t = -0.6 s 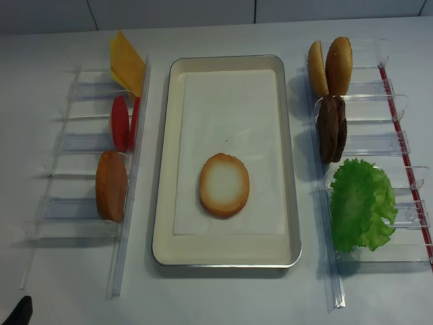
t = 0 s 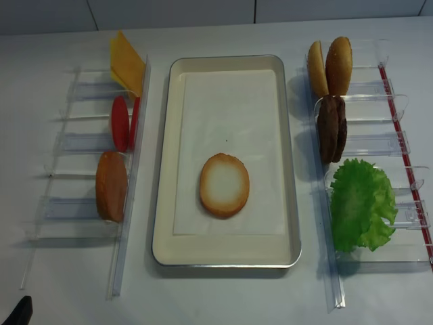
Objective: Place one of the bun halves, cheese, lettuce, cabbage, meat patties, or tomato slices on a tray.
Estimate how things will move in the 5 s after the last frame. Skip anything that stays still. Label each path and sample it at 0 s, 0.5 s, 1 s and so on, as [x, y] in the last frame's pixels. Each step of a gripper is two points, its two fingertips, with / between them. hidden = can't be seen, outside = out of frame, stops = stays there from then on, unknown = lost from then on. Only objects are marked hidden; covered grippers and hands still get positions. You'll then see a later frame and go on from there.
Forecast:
green lettuce leaf: [353, 205] [353, 205] [353, 205] [353, 205] [353, 205] [353, 205] [353, 205] [353, 202] [353, 168] [324, 135] [261, 151]
right gripper: outside outside outside [413, 244]/[417, 247] [372, 211]/[383, 216] [353, 198]/[374, 206] [352, 195]/[371, 201] [356, 191]/[366, 194] [360, 157]/[366, 160] [330, 124]/[336, 128] [259, 138]/[265, 142]

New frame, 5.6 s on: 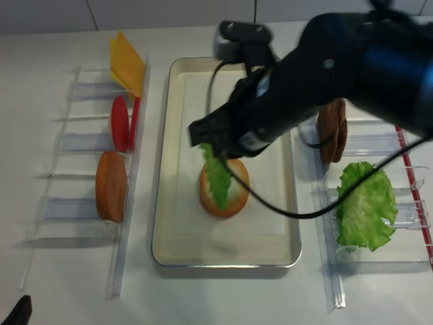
green lettuce leaf: [216, 167] [213, 177] [211, 188] [221, 184] [222, 184] stops
right gripper: [209, 147]/[215, 149] [210, 161]/[215, 163] [212, 175]/[216, 177] [222, 173]/[227, 175] [220, 173]/[231, 179] [225, 162]/[242, 175] [287, 112]/[307, 124] [374, 143]/[386, 162] [418, 248]/[421, 259] [430, 294]/[432, 303] outside

